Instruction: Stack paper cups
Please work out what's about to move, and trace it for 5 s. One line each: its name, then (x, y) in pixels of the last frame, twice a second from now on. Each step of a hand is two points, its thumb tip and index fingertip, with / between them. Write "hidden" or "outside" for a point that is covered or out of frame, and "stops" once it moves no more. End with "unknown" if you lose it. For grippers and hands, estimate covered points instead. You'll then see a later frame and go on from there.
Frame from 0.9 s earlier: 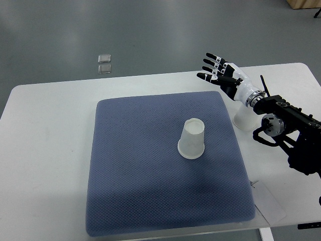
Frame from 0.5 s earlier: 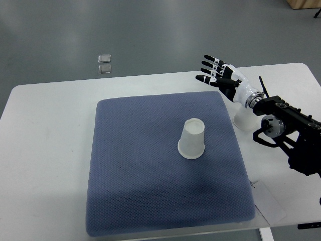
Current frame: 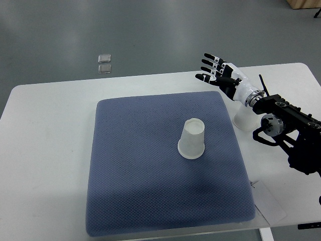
white paper cup: (247, 114) (247, 114) (247, 114) (247, 114) (247, 114) (247, 114) (247, 114) (248, 114) (223, 61) (183, 90) (185, 101)
five-fingered robot hand: (196, 76)/(205, 55) (198, 74)/(207, 53) (218, 72)/(222, 43) (237, 95)/(226, 62) (246, 115)/(224, 86) (253, 116)/(232, 92) (256, 114)/(238, 97) (252, 112)/(241, 102) (232, 60)/(218, 48) (195, 87)/(175, 77) (196, 97)/(175, 90)

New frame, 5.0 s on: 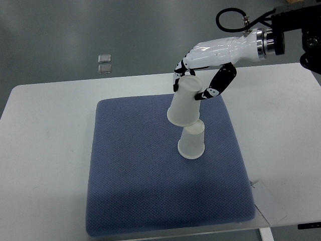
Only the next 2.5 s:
white paper cup: (185, 101) (191, 106) (195, 113) (194, 114) (193, 123) (192, 132)
five-fingered robot hand: (196, 97)/(175, 90) (201, 102)/(181, 97) (204, 109)/(184, 104) (203, 110)/(184, 105) (203, 97)/(187, 78) (203, 84)/(191, 50)

